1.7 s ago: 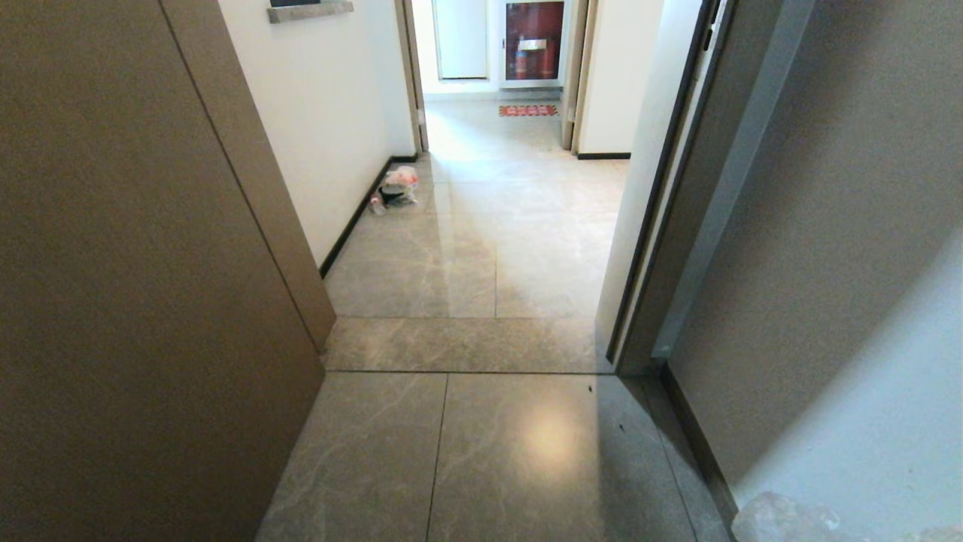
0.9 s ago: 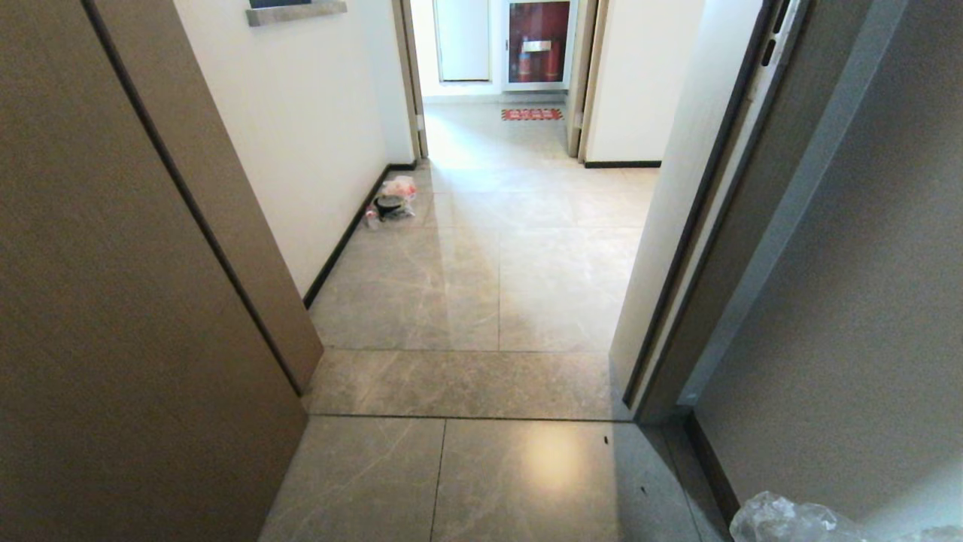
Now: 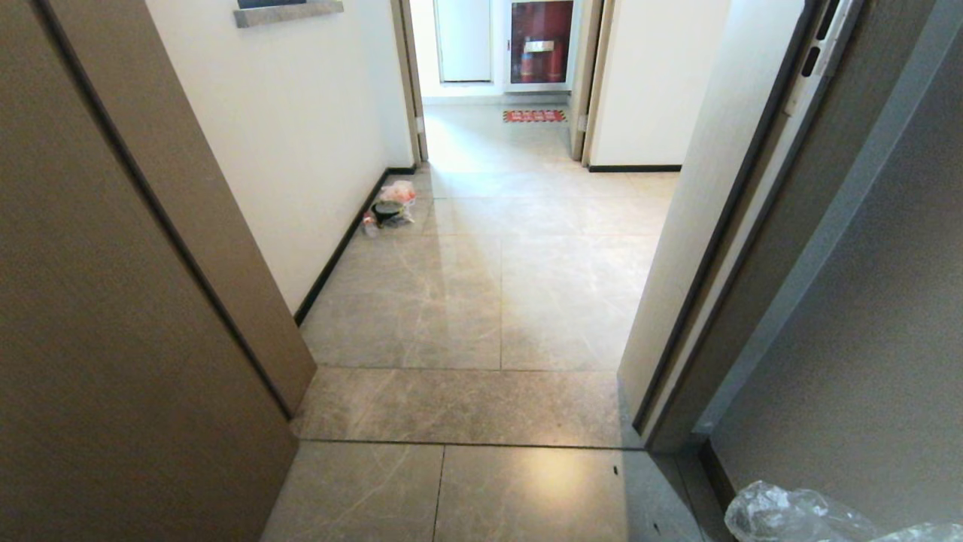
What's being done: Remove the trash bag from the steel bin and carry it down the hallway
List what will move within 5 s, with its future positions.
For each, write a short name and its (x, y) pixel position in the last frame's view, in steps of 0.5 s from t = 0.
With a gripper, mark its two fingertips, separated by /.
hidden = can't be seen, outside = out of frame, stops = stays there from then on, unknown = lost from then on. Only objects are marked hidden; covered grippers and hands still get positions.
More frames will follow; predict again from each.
translucent plastic trash bag: (820, 522) (813, 528) (813, 521) (798, 532) (799, 531) (800, 529) (802, 527) (805, 526) (817, 536) (935, 538) (927, 537)

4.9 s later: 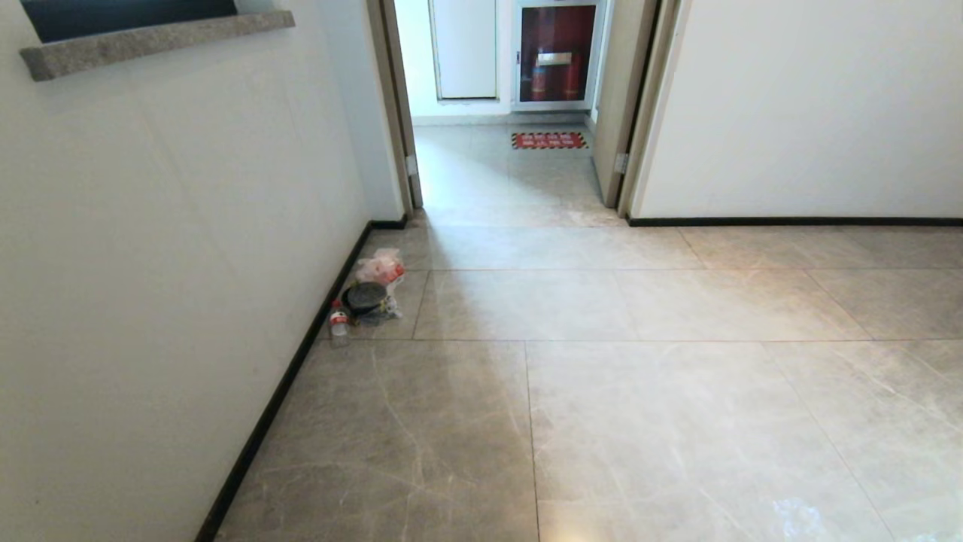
translucent plastic trash bag: (933, 538) (888, 534) (843, 531) (814, 528) (819, 526) (825, 525) (824, 527) (814, 534) (814, 535) (823, 530) (832, 526)

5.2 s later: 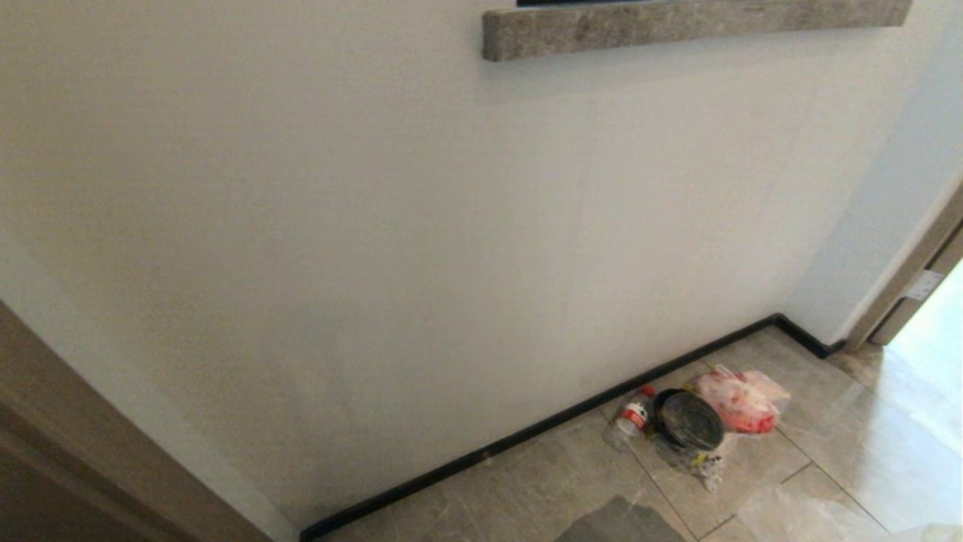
translucent plastic trash bag: (835, 524) (829, 525) (808, 527) (819, 523) (807, 531) (821, 515) (829, 514) (827, 506) (833, 501) (839, 494) (825, 492)

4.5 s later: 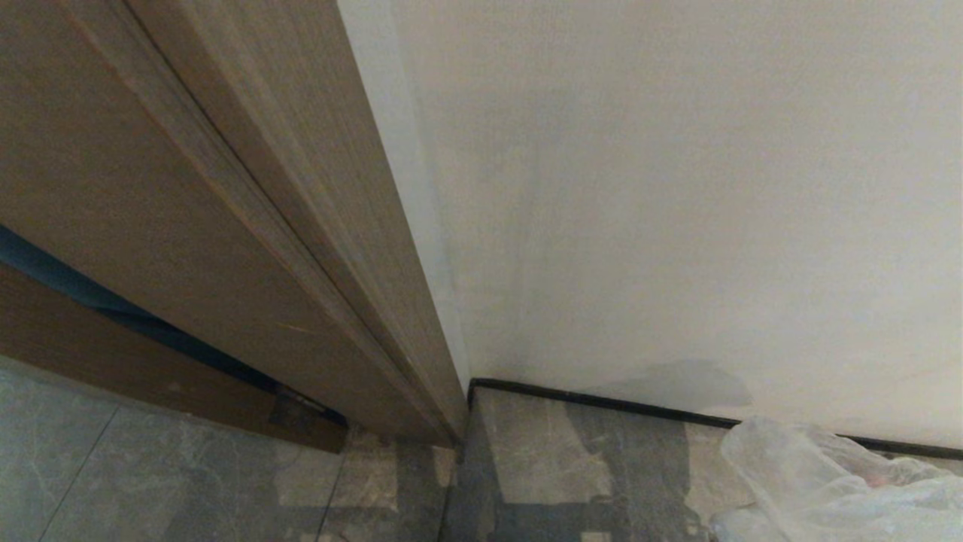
translucent plastic trash bag: (840, 494) (825, 492) (817, 491) (791, 493) (760, 491) (727, 488) (719, 485) (692, 486) (672, 492) (671, 500) (670, 507)
robot's right gripper: outside outside (946, 505)/(948, 505) (892, 509)/(894, 508) (828, 467)/(830, 466) (775, 454)/(819, 441) (760, 437)/(834, 427) (829, 467)/(923, 457) (835, 453)/(931, 445) (918, 516)/outside outside

